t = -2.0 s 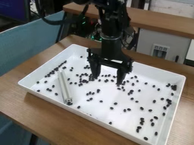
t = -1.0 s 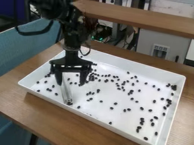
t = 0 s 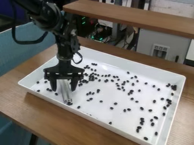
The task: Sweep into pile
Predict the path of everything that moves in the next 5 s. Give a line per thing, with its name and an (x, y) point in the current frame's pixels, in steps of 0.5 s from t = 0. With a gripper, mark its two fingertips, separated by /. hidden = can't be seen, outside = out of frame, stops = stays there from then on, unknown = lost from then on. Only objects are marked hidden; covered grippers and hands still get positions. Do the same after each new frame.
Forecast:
silver aluminium bar: (65, 87) (65, 87) (99, 85) (145, 95) (165, 105) (163, 105) (156, 104) (110, 91) (63, 83) (74, 79) (113, 89)
black beans: (107, 89) (107, 89) (107, 89) (107, 89) (107, 89) (107, 89) (106, 89) (96, 86) (78, 83) (74, 82) (74, 82)
black robot gripper: (54, 91)/(73, 91) (59, 91)/(72, 92) (94, 85)/(104, 88) (140, 93)/(151, 99) (158, 103)/(170, 109) (156, 104)/(168, 110) (150, 103)/(162, 109) (105, 90)/(115, 95) (58, 81)/(68, 85) (68, 78)/(79, 82) (107, 86)/(118, 91)

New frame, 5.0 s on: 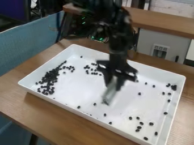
silver aluminium bar: (113, 89) (148, 114) (159, 123) (153, 126) (133, 115) (100, 98) (59, 83) (62, 75) (94, 74) (131, 83) (159, 94)
black beans: (74, 82) (74, 82) (74, 82) (74, 82) (73, 81) (70, 80) (65, 79) (63, 78) stops
black robot gripper: (107, 86)/(118, 91) (142, 111)/(154, 117) (152, 121)/(166, 127) (146, 124)/(159, 130) (127, 113)/(139, 119) (95, 95)/(105, 101) (55, 81)/(63, 86) (58, 73)/(67, 78) (90, 72)/(99, 76) (126, 81)/(136, 85) (154, 93)/(165, 98)

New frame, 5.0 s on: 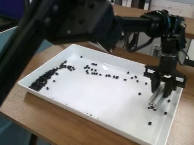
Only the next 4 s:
silver aluminium bar: (159, 94) (164, 97) (166, 95) (135, 87) (103, 76) (80, 73) (67, 71) (69, 71) (72, 71)
black beans: (63, 78) (63, 78) (63, 78) (61, 78) (59, 77) (55, 76) (53, 76) stops
black robot gripper: (154, 93)/(165, 98) (158, 96)/(170, 101) (159, 96)/(172, 100) (130, 88)/(140, 90) (99, 77)/(109, 79) (74, 74)/(84, 75) (64, 72)/(77, 74) (77, 71)/(93, 76) (91, 71)/(110, 78)

